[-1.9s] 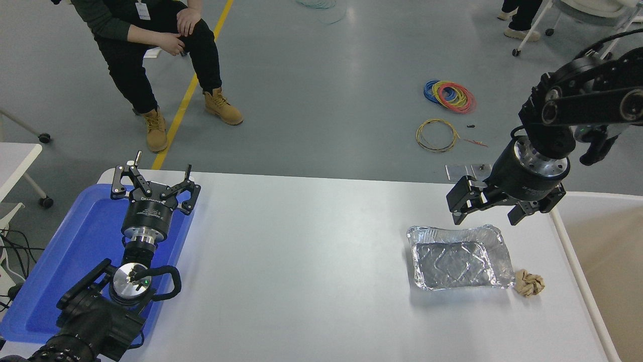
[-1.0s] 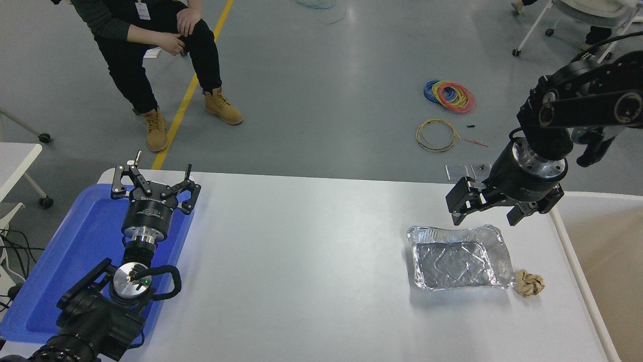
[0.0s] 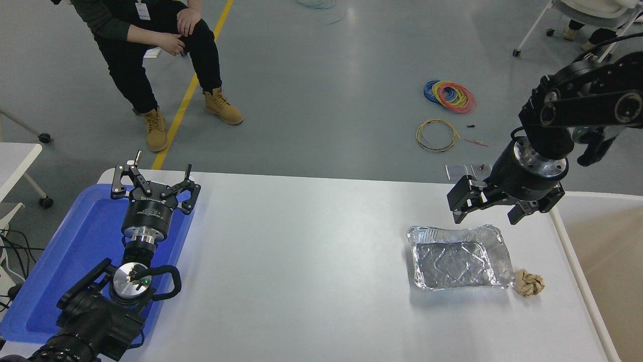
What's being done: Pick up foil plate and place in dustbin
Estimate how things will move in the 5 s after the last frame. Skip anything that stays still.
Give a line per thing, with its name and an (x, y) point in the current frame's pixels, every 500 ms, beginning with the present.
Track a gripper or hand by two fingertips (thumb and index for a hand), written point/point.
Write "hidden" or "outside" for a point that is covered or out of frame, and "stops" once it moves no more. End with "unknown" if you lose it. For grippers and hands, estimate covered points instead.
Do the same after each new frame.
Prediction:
robot's right gripper: (461, 217)/(512, 219) (461, 212)/(511, 214) (488, 207)/(538, 210) (510, 214)/(559, 214) (508, 225)/(553, 225) (508, 240)/(550, 240) (497, 248)/(533, 248) (494, 257)/(521, 256) (497, 261)/(506, 261) (500, 265)/(500, 265) (501, 262)/(501, 262)

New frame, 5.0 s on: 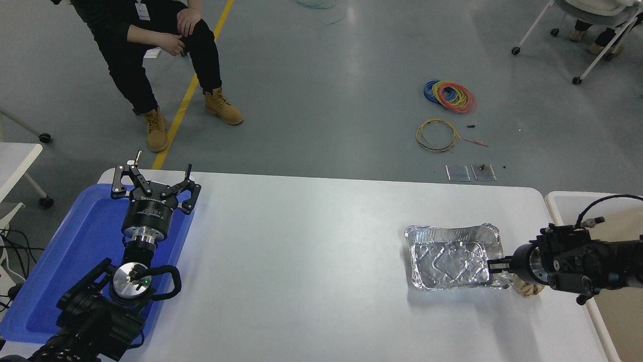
foil plate: (456, 257) (461, 239) (476, 198) (484, 163) (485, 153) (520, 153) (594, 159) (642, 169) (642, 194) (642, 238) (642, 254)
robot's right gripper: (501, 263)/(501, 263) (507, 242)/(507, 242) (527, 204)/(527, 204) (540, 166)/(540, 166) (542, 152)/(542, 152) (575, 157)/(575, 157) outside outside outside outside outside

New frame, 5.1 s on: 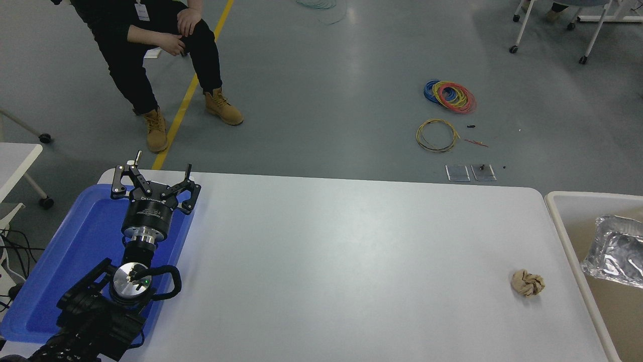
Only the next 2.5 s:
left hand: (182, 37)/(184, 49) (181, 36)/(184, 48) (164, 26)/(164, 33) (123, 3)/(116, 0) stops
robot's right gripper: outside outside outside outside (597, 90)/outside (517, 115)/(567, 115)

